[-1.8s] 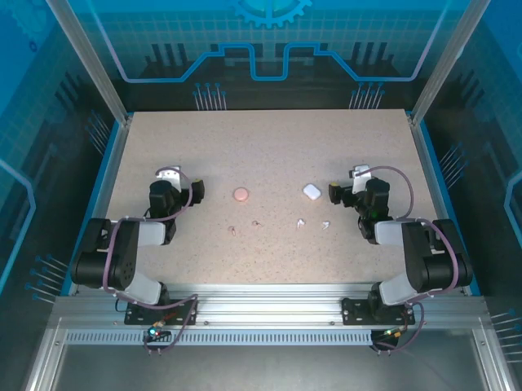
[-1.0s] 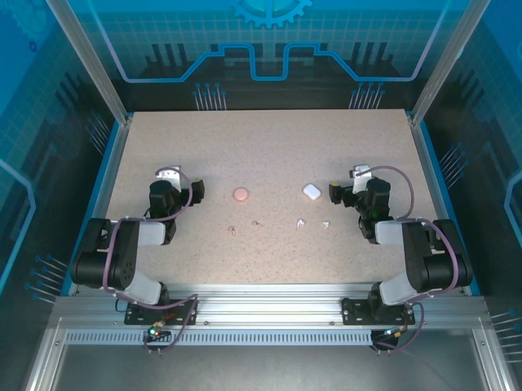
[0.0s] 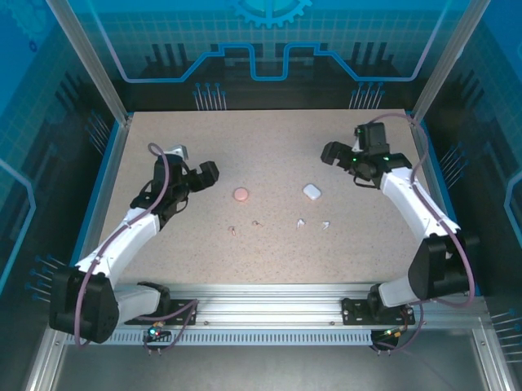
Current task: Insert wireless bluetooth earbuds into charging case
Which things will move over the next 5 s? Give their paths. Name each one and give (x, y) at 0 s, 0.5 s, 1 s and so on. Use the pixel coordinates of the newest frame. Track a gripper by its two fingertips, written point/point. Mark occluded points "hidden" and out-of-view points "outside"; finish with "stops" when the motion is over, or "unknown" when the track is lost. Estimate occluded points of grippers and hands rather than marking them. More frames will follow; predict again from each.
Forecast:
white charging case: (312, 191) (312, 191) (312, 191) (312, 191) (312, 191) (312, 191) (312, 191) (311, 191) (308, 190) (306, 184) (306, 176)
robot's left gripper: (184, 174)/(210, 166) (216, 175)/(241, 168) (223, 175)/(248, 168) (226, 177)/(251, 170) (227, 176)/(252, 170) (228, 177)/(253, 171) (232, 178)/(257, 172) (234, 178)/(260, 172) (244, 176)/(266, 167) (271, 184)/(288, 177) (288, 179)/(300, 174)
robot's right gripper: (329, 152)/(354, 165) (310, 174)/(333, 192) (304, 183)/(325, 200) (303, 184)/(323, 200) (305, 188)/(322, 202) (307, 187)/(321, 199) (306, 187)/(321, 200) (306, 187)/(319, 198) (306, 187)/(317, 197) (301, 181)/(310, 192) (303, 168)/(311, 180)

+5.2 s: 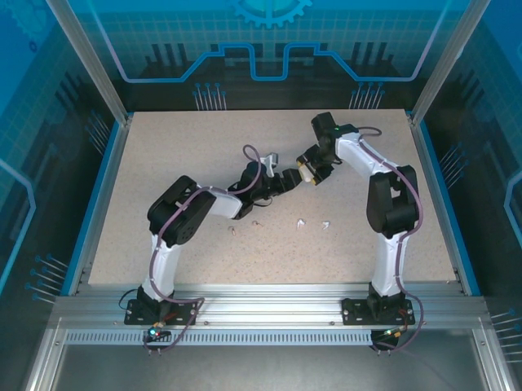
white charging case: (307, 173) (307, 172) (307, 172) (305, 172) (302, 171) (298, 171) stops
robot's left gripper: (293, 177)/(303, 173) (301, 172)/(308, 169) (303, 170)/(309, 167) (305, 167)/(308, 166) (306, 168)/(309, 166) (299, 172)/(302, 171) (295, 169)/(298, 169) (294, 170)/(297, 170) (296, 166)/(299, 166) stops
robot's right gripper: (303, 167)/(311, 179) (302, 165)/(310, 178) (302, 165)/(310, 178) (302, 164)/(310, 176) (300, 156)/(313, 176) (322, 161)/(336, 179) (305, 176)/(319, 183) (300, 177)/(313, 183) (312, 178)/(324, 187) (311, 170)/(318, 174) (305, 169)/(310, 173)

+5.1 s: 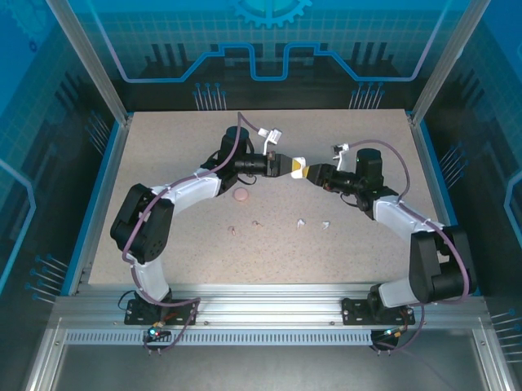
white charging case: (299, 168) (298, 167) (298, 160) (297, 157) (294, 159) (289, 158) (289, 159) (289, 160) (289, 159) (286, 159) (276, 159)
robot's left gripper: (298, 163)/(300, 163) (299, 163)/(301, 163) (295, 163)/(302, 163) (268, 145)/(283, 148) (277, 154)/(287, 157) (285, 158)/(290, 160) (286, 160)/(290, 161) (288, 161)/(290, 162) (288, 162)/(289, 162) (286, 164)/(288, 164) (272, 160)/(275, 161)
robot's right gripper: (304, 170)/(309, 174) (302, 171)/(303, 171) (304, 166)/(304, 166) (307, 151)/(307, 151) (303, 164)/(303, 164) (296, 158)/(296, 158) (296, 159)/(296, 159) (296, 160)/(296, 160) (296, 159)/(296, 159) (299, 153)/(308, 151) (316, 157)/(330, 160)

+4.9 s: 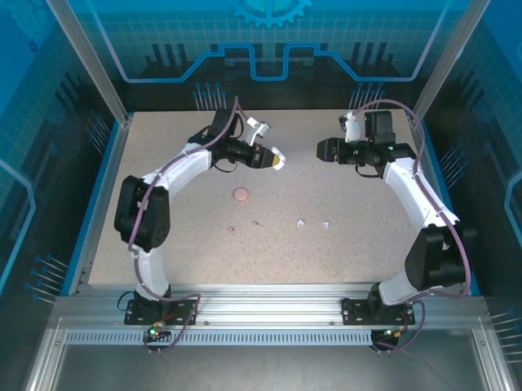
white charging case: (277, 159) (269, 160) (258, 146) (258, 127) (252, 113) (246, 108) (246, 108) (246, 108) (246, 108) (248, 108) (255, 108)
robot's left gripper: (276, 159)/(279, 160) (271, 171)/(275, 174) (252, 142)/(258, 144) (254, 126)/(260, 129) (245, 111)/(251, 113) (244, 110)/(250, 112) (244, 110)/(250, 112) (244, 110)/(250, 112) (243, 109)/(249, 111) (244, 109)/(250, 111) (250, 110)/(255, 113)
robot's right gripper: (317, 148)/(330, 150) (309, 194)/(325, 199) (310, 204)/(326, 210) (303, 200)/(319, 207) (306, 214)/(320, 223) (300, 219)/(312, 228) (296, 217)/(307, 225) (297, 218)/(306, 225) (298, 220)/(305, 224) (299, 220)/(304, 223) (298, 200)/(304, 203)

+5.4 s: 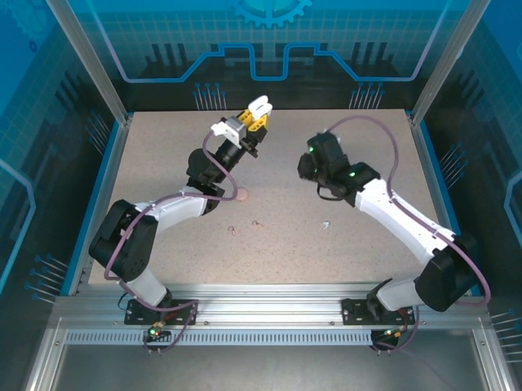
white charging case: (260, 108) (263, 106) (266, 105) stops
robot's left gripper: (257, 108)/(262, 112) (262, 105)/(268, 109) (268, 106)/(274, 110) stops
robot's right gripper: (305, 162)/(311, 164) (303, 97)/(308, 99) (286, 84)/(290, 85) (270, 91)/(274, 92) (270, 97)/(274, 99) (270, 98)/(274, 100) (271, 101)/(275, 102) (271, 102)/(275, 104) (269, 103)/(275, 105) (269, 102)/(277, 106) (272, 100)/(288, 109)

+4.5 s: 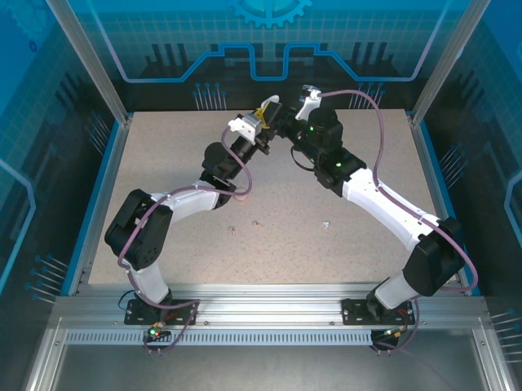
robot's right gripper: (269, 102)/(277, 106) (272, 101)/(289, 109) (327, 128)/(346, 141) (329, 198)/(349, 209) (326, 207)/(346, 216) (324, 217)/(341, 224) (323, 219)/(338, 224) (323, 219)/(333, 223) stops

